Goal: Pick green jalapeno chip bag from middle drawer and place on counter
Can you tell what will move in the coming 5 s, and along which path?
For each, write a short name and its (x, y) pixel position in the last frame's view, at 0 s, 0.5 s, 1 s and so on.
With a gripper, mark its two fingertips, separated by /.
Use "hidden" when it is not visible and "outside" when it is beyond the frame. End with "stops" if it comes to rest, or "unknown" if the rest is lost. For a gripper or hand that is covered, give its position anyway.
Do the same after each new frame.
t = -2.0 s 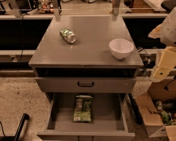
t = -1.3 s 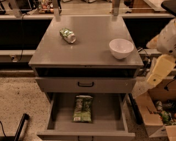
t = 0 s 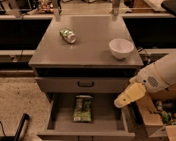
robot gripper with yellow fingers: (116, 104)/(131, 81) (106, 103)/(125, 91) (102, 101)/(122, 97) (99, 101)/(119, 101) (95, 102)/(114, 107) (95, 105)/(113, 113) (95, 103)/(113, 112) (90, 103)/(107, 113) (85, 103)/(102, 114) (83, 103)/(99, 114) (84, 103)/(96, 112)

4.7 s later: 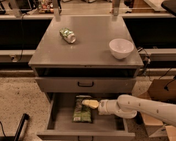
robot gripper with yellow fingers: (83, 102)/(99, 114) (85, 103)/(95, 111) (86, 104)/(94, 110) (86, 104)/(93, 111) (86, 104)/(93, 111) (86, 104)/(92, 110) (85, 105)/(92, 110) (85, 105)/(91, 110) (85, 106)/(89, 110) (86, 108)/(87, 110) (86, 108)/(87, 110)

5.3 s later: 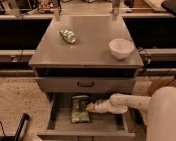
green jalapeno chip bag: (80, 109) (80, 109) (80, 109) (80, 109) (80, 109) (80, 109) (80, 109) (79, 110) (78, 110) (76, 110) (76, 110)
robot gripper with yellow fingers: (86, 108)/(87, 110) (87, 107)/(88, 109) (88, 106)/(89, 108) (88, 107)/(88, 109) (85, 105)/(93, 111) (81, 104)/(96, 114) (80, 106)/(91, 115) (80, 109)/(88, 114) (79, 110)/(86, 115) (81, 112)/(84, 115) (81, 113)/(83, 115)

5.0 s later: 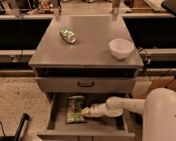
green jalapeno chip bag: (76, 110) (76, 110) (78, 109) (81, 108) (84, 107) (84, 106) (83, 105) (83, 98) (84, 84) (85, 70) (83, 55)
robot gripper with yellow fingers: (81, 113)/(83, 115) (81, 112)/(83, 115) (80, 111)/(82, 113) (82, 109)/(84, 111) (84, 106)/(86, 108) (84, 105)/(86, 107) (84, 104)/(86, 107) (84, 96)/(86, 98) (85, 84)/(87, 86) (85, 69)/(86, 71) (82, 51)/(84, 54)

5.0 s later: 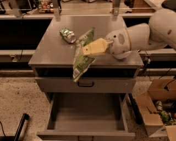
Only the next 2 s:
green jalapeno chip bag: (83, 55) (87, 48) (90, 40) (92, 35) (93, 35)
robot gripper with yellow fingers: (82, 51)/(84, 54) (86, 42)/(88, 45) (90, 33)/(91, 36) (92, 27)/(94, 30) (90, 28)/(92, 30)

